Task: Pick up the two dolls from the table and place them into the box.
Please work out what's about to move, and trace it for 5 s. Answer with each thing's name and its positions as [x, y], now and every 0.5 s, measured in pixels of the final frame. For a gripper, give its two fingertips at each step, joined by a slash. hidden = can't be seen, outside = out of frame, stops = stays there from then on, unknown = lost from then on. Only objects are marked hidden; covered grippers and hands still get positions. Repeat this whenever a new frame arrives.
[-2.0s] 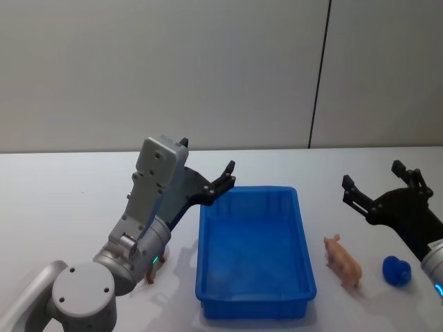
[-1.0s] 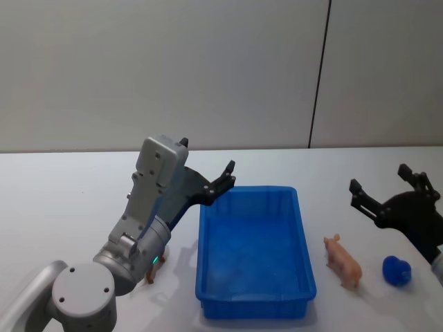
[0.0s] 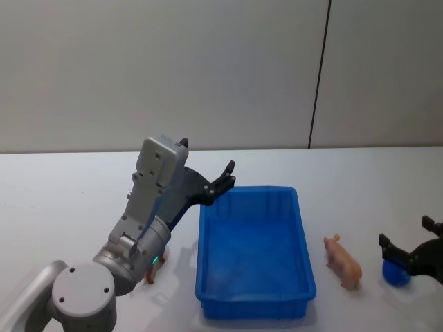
blue toy figure: [397, 271] [397, 271] [397, 271] [397, 271] [394, 262] [383, 226] [352, 196] [298, 200] [282, 283] [276, 290] [273, 292]
robot's right gripper: [381, 237]/[422, 219] [381, 257]/[419, 239] [380, 271]/[417, 254] [383, 275]/[411, 263] [387, 270]/[405, 263] [381, 232]/[395, 226] [345, 201]/[356, 194] [292, 204]/[299, 198] [259, 220]/[279, 201] [262, 224]/[294, 196] [298, 228]/[332, 203]

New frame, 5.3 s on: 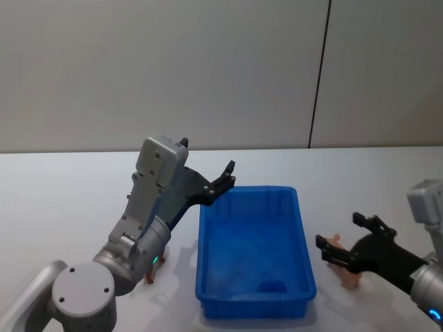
pink toy pig: [343, 261] [343, 261] [343, 261] [343, 261] [343, 246] [344, 231] [331, 195] [292, 188] [282, 257] [281, 248] [281, 247]
robot's right gripper: [318, 239]/[353, 217] [333, 258]/[368, 238] [334, 274]/[368, 255] [333, 273]/[359, 260] [340, 268]/[353, 262] [340, 247]/[354, 240] [328, 207]/[342, 199] [292, 201]/[305, 191] [270, 223]/[292, 204] [274, 226]/[307, 200] [313, 221]/[349, 198]

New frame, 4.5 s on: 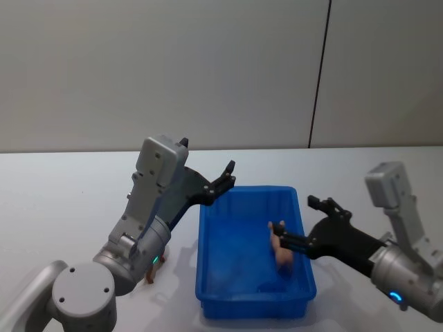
brown toy lion: [154, 250] [154, 250] [154, 250] [154, 250] [154, 250] [154, 250] [154, 250] [154, 250] [154, 249] [155, 242] [170, 232]
robot's left gripper: [186, 138]/[230, 160] [186, 138]/[230, 160] [182, 141]/[226, 164] [152, 166]/[197, 187] [130, 202]/[175, 219] [129, 224]/[171, 241] [130, 238]/[169, 255] [134, 247]/[170, 264] [140, 250]/[163, 262] [143, 251]/[154, 256] [150, 218]/[162, 224]
robot's right gripper: [274, 226]/[307, 200] [313, 221]/[349, 198] [331, 222]/[367, 200] [336, 222]/[373, 200] stops

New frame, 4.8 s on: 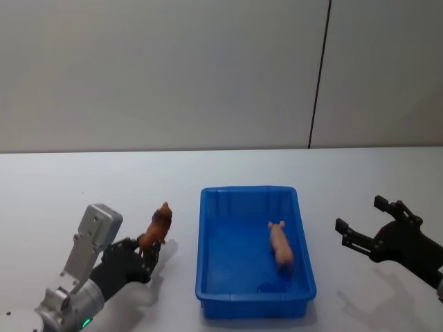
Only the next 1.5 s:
brown toy lion: [156, 231] [190, 234] [224, 237] [258, 239]
robot's left gripper: [145, 236]/[157, 242] [171, 198]/[183, 205] [210, 193]/[222, 202] [220, 181]/[249, 203]

